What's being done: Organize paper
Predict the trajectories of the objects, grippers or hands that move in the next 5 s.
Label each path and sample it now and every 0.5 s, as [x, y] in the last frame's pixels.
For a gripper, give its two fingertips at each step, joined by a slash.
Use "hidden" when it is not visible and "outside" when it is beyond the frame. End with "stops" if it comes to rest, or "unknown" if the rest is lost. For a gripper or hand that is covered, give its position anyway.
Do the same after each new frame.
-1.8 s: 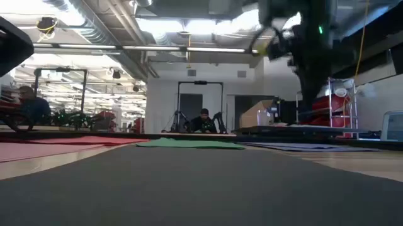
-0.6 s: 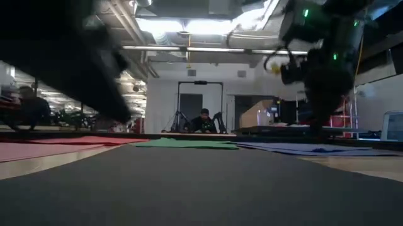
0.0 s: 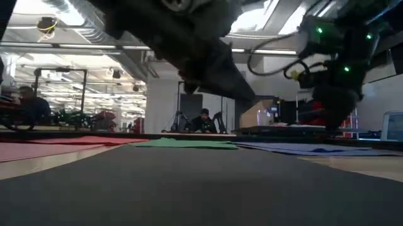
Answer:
lavender paper sheet: [301, 147] [301, 147] [301, 144] [302, 141] [303, 139] [305, 143] [308, 147] [309, 148] [313, 148] [317, 148] [317, 148]
dark blue paper sheet: [311, 149] [311, 149] [314, 147] [316, 145] [317, 144] [313, 146] [308, 148] [308, 149] [309, 150] [313, 150] [315, 150]
left gripper: [253, 102]/[255, 99] [251, 124]/[253, 122] [254, 133]/[257, 131] [257, 142]/[260, 140] [259, 149]/[263, 147] stops
right gripper: [329, 134]/[332, 133] [322, 139]/[326, 138] [329, 140]/[333, 140] [335, 142]/[340, 141] [338, 143]/[343, 142] [328, 143]/[333, 142] [319, 142]/[323, 141] [295, 141]/[299, 140] [295, 146]/[299, 145] [322, 139]/[327, 138] [376, 159]/[382, 158]

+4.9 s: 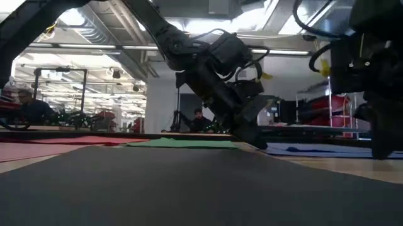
lavender paper sheet: [319, 148] [312, 148] [307, 148] [307, 148] [307, 148] [307, 148] [308, 147] [310, 147] [311, 148] [314, 148] [317, 146]
left gripper: [264, 149]/[267, 148] [254, 148]/[258, 147] [250, 148]/[253, 146] [253, 149]/[256, 147] [255, 149]/[258, 147] [256, 149]/[259, 147] [256, 149]/[259, 147] [256, 149]/[259, 147] [256, 149]/[259, 147] [255, 149]/[258, 147] [252, 148]/[255, 147]
right gripper: [378, 159]/[383, 158] [370, 159]/[376, 158] [364, 158]/[369, 157] [360, 158]/[365, 157] [333, 143]/[337, 141] [303, 134]/[305, 132] [301, 151]/[299, 147] [298, 151]/[295, 148] [298, 152]/[296, 149] [297, 145]/[295, 143] [299, 136]/[296, 133]

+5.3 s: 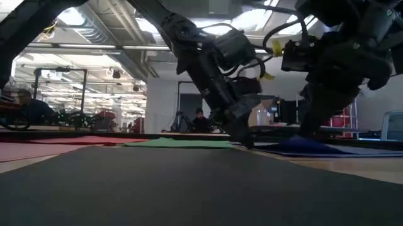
lavender paper sheet: [317, 146] [317, 149] [317, 149] [317, 149] [318, 149] [320, 148] [324, 145] [327, 143] [326, 146] [325, 149] [325, 150]
dark blue paper sheet: [312, 146] [315, 153] [315, 153] [315, 153] [315, 153] [316, 152] [320, 151] [322, 150] [322, 151] stops
left gripper: [249, 149]/[253, 147] [251, 149]/[254, 147] [251, 133]/[254, 131] [240, 137]/[243, 136] [241, 144]/[244, 142] [243, 148]/[246, 146] [246, 149]/[249, 147] [248, 149]/[251, 147] [245, 148]/[249, 147] stops
right gripper: [304, 137]/[300, 135] [309, 137]/[305, 134] [322, 137]/[319, 134] [352, 124]/[349, 122] [355, 135]/[352, 133] [356, 141]/[352, 139] [354, 138]/[350, 136] stops

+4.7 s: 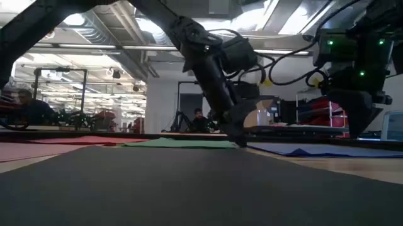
left gripper: [242, 148]/[246, 146] [243, 147]/[246, 145] [244, 146]/[247, 145] [242, 146]/[245, 145] [239, 146]/[242, 145] [242, 146]/[245, 145] [252, 142]/[255, 141] [256, 135]/[259, 133] [248, 139]/[252, 137] [252, 150]/[256, 148] [256, 151]/[260, 149]
right gripper: [355, 139]/[351, 137] [352, 137]/[349, 135] [349, 135]/[346, 133] [349, 135]/[345, 133] [348, 135]/[345, 133] [347, 134]/[344, 133] [342, 130]/[339, 128] [340, 123]/[337, 121] [375, 125]/[373, 123] [402, 143]/[402, 139] [402, 149]/[402, 146]

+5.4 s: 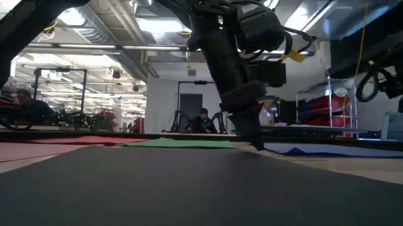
left gripper: [259, 151]/[264, 149] [261, 153]/[266, 151] [266, 154]/[270, 152] [273, 154]/[277, 152] [275, 154]/[280, 152] [276, 154]/[280, 153] [276, 154]/[280, 153] [277, 148]/[281, 146] [275, 144]/[280, 141] [273, 140]/[277, 138] [273, 136]/[277, 133]
right gripper: [402, 154]/[402, 151] [402, 155]/[402, 152] [402, 156]/[402, 153] [402, 156]/[402, 153] [402, 147]/[402, 144] [402, 132]/[402, 129] [402, 129]/[402, 126] [402, 124]/[402, 121] [402, 125]/[402, 122] stops

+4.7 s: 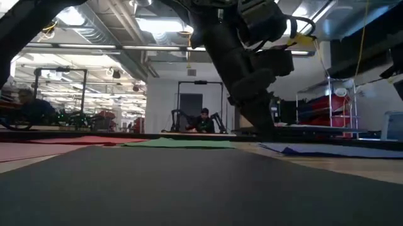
left gripper: [273, 139]/[276, 136] [273, 134]/[277, 132] [276, 119]/[279, 116] [278, 99]/[281, 95] [270, 103]/[272, 100] [255, 118]/[255, 114] [240, 133]/[238, 129] [240, 142]/[240, 140] [242, 145]/[244, 143] stops
right gripper: [402, 129]/[402, 126] [402, 127]/[402, 124] [392, 117]/[391, 115] [360, 101]/[357, 99] [338, 101]/[335, 100] [343, 115]/[340, 113] [347, 129]/[344, 127] [357, 141]/[349, 138] [358, 145]/[348, 141] [354, 146]/[347, 143] [347, 146]/[342, 143]

